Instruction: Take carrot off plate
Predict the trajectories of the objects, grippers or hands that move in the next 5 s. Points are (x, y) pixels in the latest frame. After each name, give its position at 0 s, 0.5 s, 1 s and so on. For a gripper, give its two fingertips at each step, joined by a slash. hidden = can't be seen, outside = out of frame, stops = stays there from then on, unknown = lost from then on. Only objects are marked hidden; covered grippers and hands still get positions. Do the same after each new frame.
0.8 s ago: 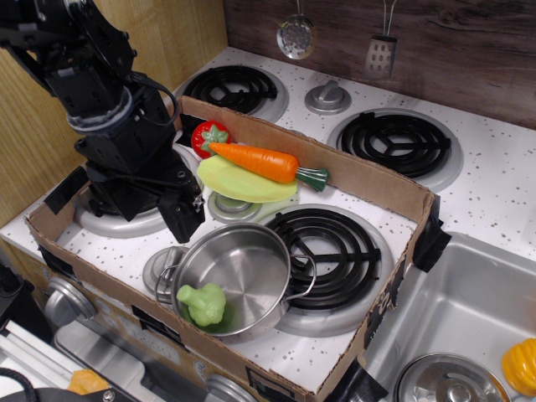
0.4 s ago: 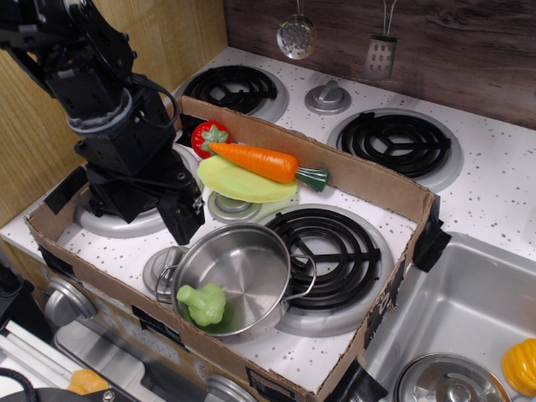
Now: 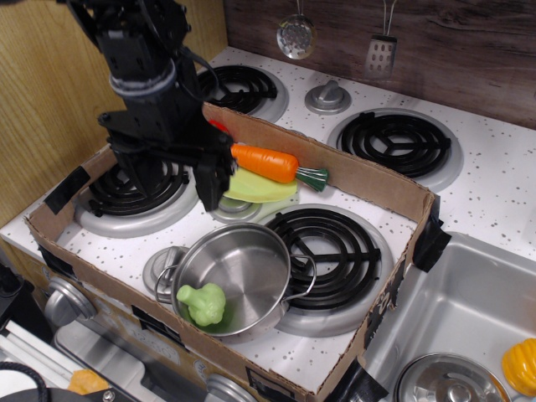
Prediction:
orange toy carrot: (268, 164) (268, 164) (268, 164) (268, 164) (269, 164) (270, 165) (267, 162) (267, 169) (253, 150) (197, 153) (155, 183)
black robot gripper: (147, 193)/(211, 209) (172, 171)/(232, 161) (195, 158)/(248, 131) (213, 160)/(255, 130) (223, 171)/(262, 142) (228, 180)/(265, 151) (230, 183)/(265, 153) (237, 182)/(262, 161) (222, 162)/(247, 142) (165, 165)/(192, 144) (123, 196)/(149, 173)

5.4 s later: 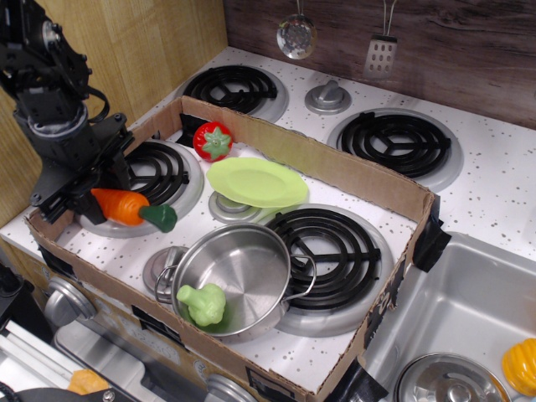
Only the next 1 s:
orange toy carrot: (128, 209) (126, 233) (123, 257)
black robot gripper: (96, 223)/(122, 197) (92, 217)/(129, 184) (87, 212)/(136, 170)

